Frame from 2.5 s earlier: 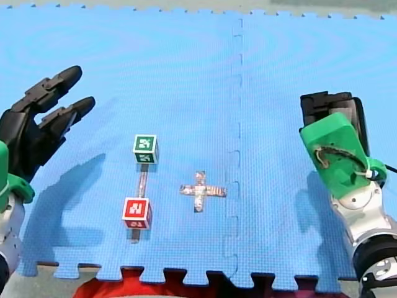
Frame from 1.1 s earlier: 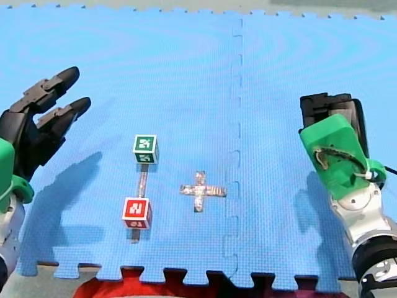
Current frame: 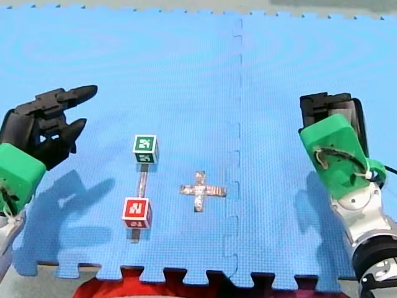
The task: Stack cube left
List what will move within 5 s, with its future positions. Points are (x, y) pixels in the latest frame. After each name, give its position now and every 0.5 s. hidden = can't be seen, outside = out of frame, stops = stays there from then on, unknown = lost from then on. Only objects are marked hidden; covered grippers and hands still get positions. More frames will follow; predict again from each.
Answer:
robot's left hand: (80, 136) (84, 174) (82, 173) (87, 174) (103, 189) (111, 199) (99, 213) (91, 214) (94, 218) (101, 225) (120, 218)

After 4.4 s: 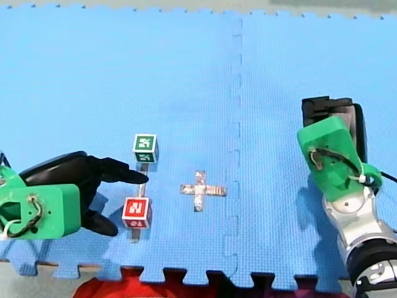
red cube: (137, 214) (137, 214) (137, 212) (136, 207) (136, 207) (142, 199) (148, 191) (159, 174) (187, 153) (191, 156) (188, 146)
robot's left hand: (100, 224) (117, 218) (132, 216) (122, 220) (111, 225) (118, 211) (123, 203) (136, 187) (159, 167) (165, 167) (173, 153)

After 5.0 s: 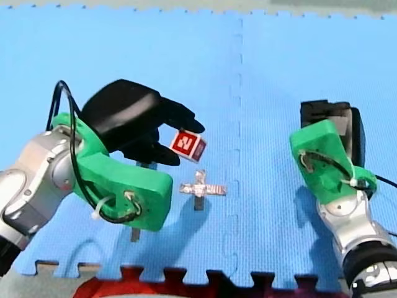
red cube: (188, 146) (188, 147) (188, 147) (187, 151) (186, 157) (186, 165) (191, 174) (193, 174) (192, 173) (192, 174) (195, 177)
robot's left hand: (173, 153) (174, 148) (175, 156) (178, 160) (172, 166) (164, 173) (166, 179) (165, 179) (165, 177) (165, 178) (168, 181)
robot's right hand: (291, 127) (292, 124) (291, 123) (291, 122) (290, 124) (290, 126) (288, 126) (287, 126) (283, 126) (282, 125) (281, 123)

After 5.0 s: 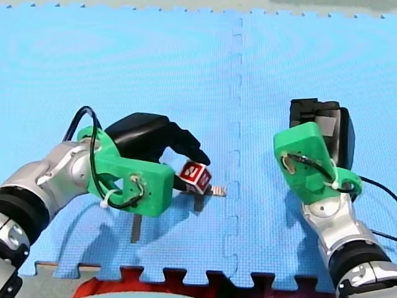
red cube: (195, 178) (199, 181) (199, 185) (196, 183) (195, 179) (193, 174) stops
robot's left hand: (168, 181) (171, 185) (171, 189) (167, 190) (163, 186) (176, 182) (177, 185) (170, 190) (148, 167) (153, 162) (132, 145)
robot's right hand: (281, 123) (278, 123) (279, 123) (281, 125) (281, 124) (279, 124) (278, 125) (279, 126) (280, 127) (278, 129) (279, 131)

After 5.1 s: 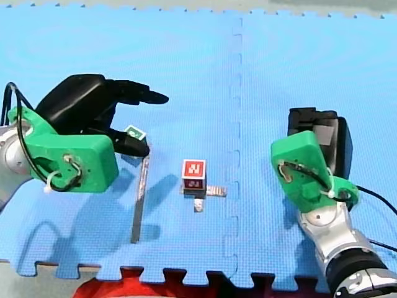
robot's left hand: (128, 144) (119, 143) (111, 143) (110, 144) (119, 140) (105, 149) (103, 148) (111, 150) (123, 141) (120, 158) (114, 160)
robot's right hand: (279, 131) (283, 132) (287, 132) (290, 134) (294, 135) (296, 134) (298, 132) (300, 132) (300, 133) (303, 136) (306, 134)

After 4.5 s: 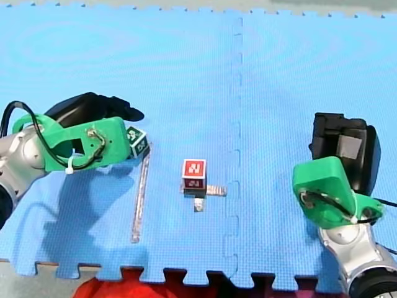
green cube: (133, 142) (133, 142) (133, 142) (133, 143) (131, 147) (133, 149) stops
robot's left hand: (121, 157) (114, 160) (110, 159) (111, 152) (112, 153) (113, 152) (127, 141) (131, 137) (127, 141) (114, 149) (102, 153)
robot's right hand: (303, 136) (306, 134) (307, 135) (307, 135) (307, 134) (306, 134) (305, 139) (305, 143) (304, 144) (306, 143) (307, 141)

